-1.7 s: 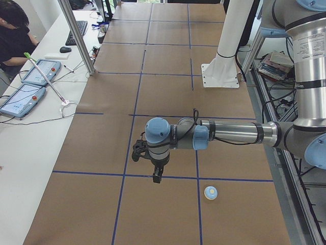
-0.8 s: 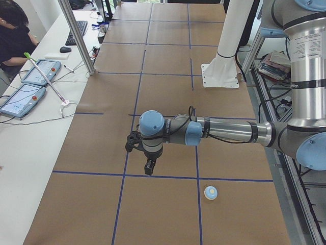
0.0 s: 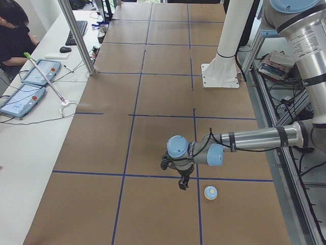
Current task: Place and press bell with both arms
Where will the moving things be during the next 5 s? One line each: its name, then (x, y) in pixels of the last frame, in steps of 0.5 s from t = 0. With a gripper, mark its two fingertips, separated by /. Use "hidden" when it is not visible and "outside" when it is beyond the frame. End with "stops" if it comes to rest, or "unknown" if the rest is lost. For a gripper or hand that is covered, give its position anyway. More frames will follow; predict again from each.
small blue and white bell: (211, 192) (211, 192) (211, 192) (211, 192) (211, 192) (211, 192) (209, 190) (200, 173) (182, 142) (164, 110) (152, 89)
robot's left gripper: (187, 187)/(192, 171) (203, 198)/(207, 181) (209, 202)/(213, 185) (211, 202)/(214, 185) (210, 201)/(213, 184) (209, 201)/(212, 185) (209, 199)/(212, 188) (199, 180)/(201, 170) (179, 146)/(179, 136) (162, 114)/(162, 106) (153, 88)/(151, 82)

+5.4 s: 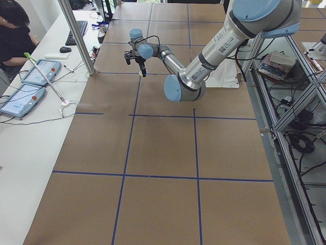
robot's left gripper: (145, 77)/(143, 72) (139, 75)/(137, 70) (139, 76)/(137, 71) (139, 76)/(137, 70) (137, 76)/(135, 68) (131, 74)/(129, 65) (128, 89)/(131, 80) (124, 120)/(130, 108) (132, 158)/(138, 142) (149, 176)/(153, 158) (152, 176)/(156, 158)
robot's right gripper: (170, 5)/(169, 1) (170, 5)/(169, 1) (170, 5)/(169, 1) (170, 5)/(169, 1) (170, 5)/(169, 1) (169, 4)/(168, 0) (167, 3)/outside (160, 6)/(158, 3) (153, 17)/(151, 14) (149, 38)/(147, 33) (139, 61)/(140, 58)

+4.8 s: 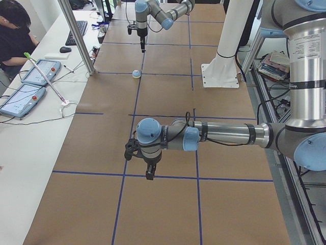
robot's left gripper: (152, 176)/(156, 158) (152, 176)/(156, 157) (152, 175)/(156, 157) (152, 175)/(156, 157) (152, 175)/(156, 157) (152, 175)/(156, 157) (153, 176)/(156, 158) (154, 179)/(157, 160) (154, 178)/(157, 160) (159, 182)/(161, 163) (161, 182)/(163, 164)
robot's right gripper: (143, 54)/(143, 50) (137, 66)/(137, 66) (136, 69)/(136, 69) (135, 70)/(135, 70) (136, 72)/(136, 72) (136, 72)/(136, 72) (132, 67)/(132, 66) (130, 51)/(130, 45) (140, 25)/(138, 20) (155, 10)/(152, 6) (167, 6)/(166, 2)

